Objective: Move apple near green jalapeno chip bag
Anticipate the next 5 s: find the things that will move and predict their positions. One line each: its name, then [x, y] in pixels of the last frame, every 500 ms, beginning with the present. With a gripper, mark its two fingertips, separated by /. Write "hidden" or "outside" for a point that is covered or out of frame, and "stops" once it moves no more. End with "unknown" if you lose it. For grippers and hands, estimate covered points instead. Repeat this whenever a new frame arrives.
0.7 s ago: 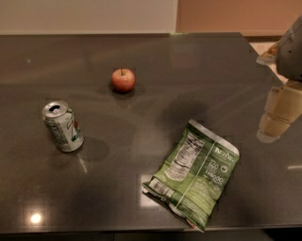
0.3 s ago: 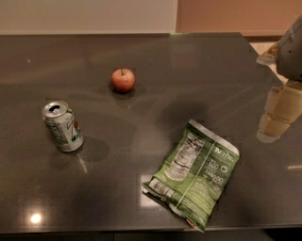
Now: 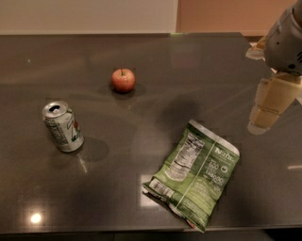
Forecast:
robot gripper: [255, 131]/[248, 55] [222, 120]/[220, 53] [192, 114]/[194, 52] [165, 111]/[171, 53] [147, 108]/[155, 53] [138, 104]/[147, 52] [130, 99]/[139, 51] [123, 96]/[133, 51] [117, 96]/[129, 53] [117, 96]/[128, 58] [119, 92]/[127, 65]

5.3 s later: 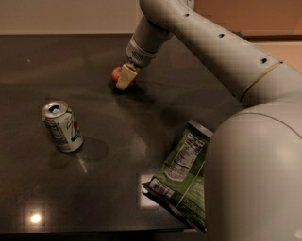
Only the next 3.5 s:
red apple: [124, 78] [129, 79] [138, 88] [147, 100] [157, 112] [159, 119] [161, 125] [162, 129]
robot gripper: [120, 88]/[126, 70] [127, 91]/[132, 72] [137, 101]/[141, 80] [147, 114]/[152, 90] [157, 128]/[162, 101] [159, 134]/[164, 108] [161, 141]/[166, 114] [163, 146]/[167, 118]

